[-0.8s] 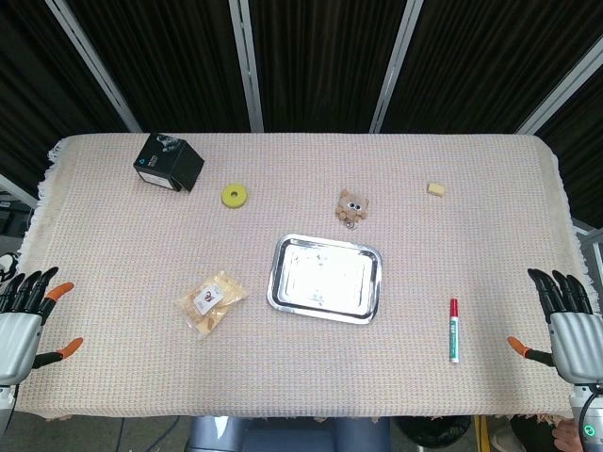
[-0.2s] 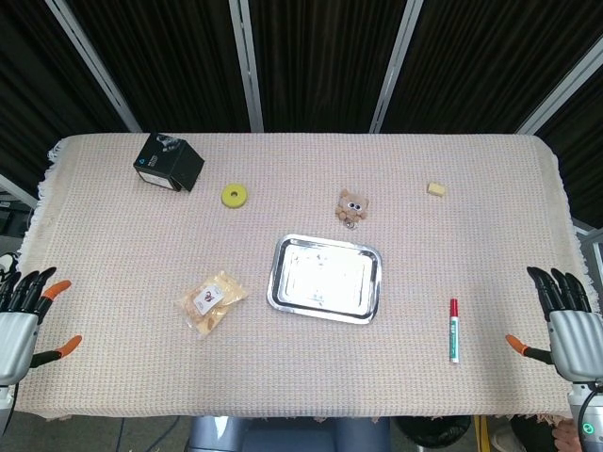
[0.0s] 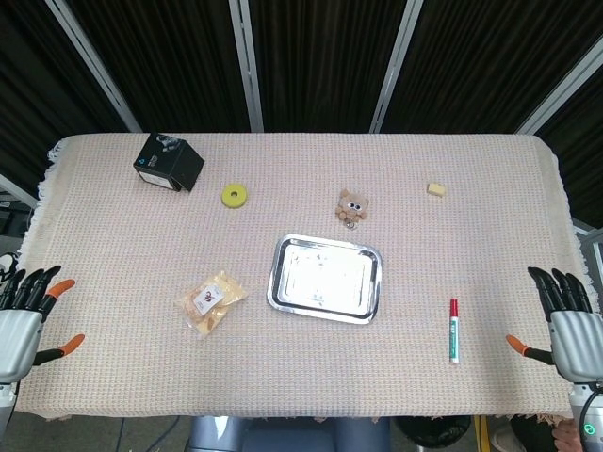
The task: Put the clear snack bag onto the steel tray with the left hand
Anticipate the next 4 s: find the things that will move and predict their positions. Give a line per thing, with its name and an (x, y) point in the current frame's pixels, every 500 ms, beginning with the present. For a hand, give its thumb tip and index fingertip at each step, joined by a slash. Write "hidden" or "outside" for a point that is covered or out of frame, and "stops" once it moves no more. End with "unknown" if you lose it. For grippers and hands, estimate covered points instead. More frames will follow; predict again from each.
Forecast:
clear snack bag: (211, 302) (211, 302) (211, 302) (214, 302) (221, 295) (254, 269) (299, 271) (318, 279) (323, 284)
left robot hand: (84, 335)/(74, 281) (126, 331)/(132, 270) (188, 335)/(207, 280) (214, 326)/(229, 287) (224, 307)/(234, 280) (256, 280)/(265, 255) (298, 282)/(311, 256) (313, 279)/(333, 237) (233, 274)/(244, 219)
right robot hand: (506, 336)/(529, 267) (508, 336)/(529, 266) (516, 340)/(540, 270) (523, 343)/(552, 274) (523, 343)/(552, 274) (520, 341)/(547, 273) (521, 342)/(550, 274) (524, 344)/(553, 276) (519, 337)/(546, 269)

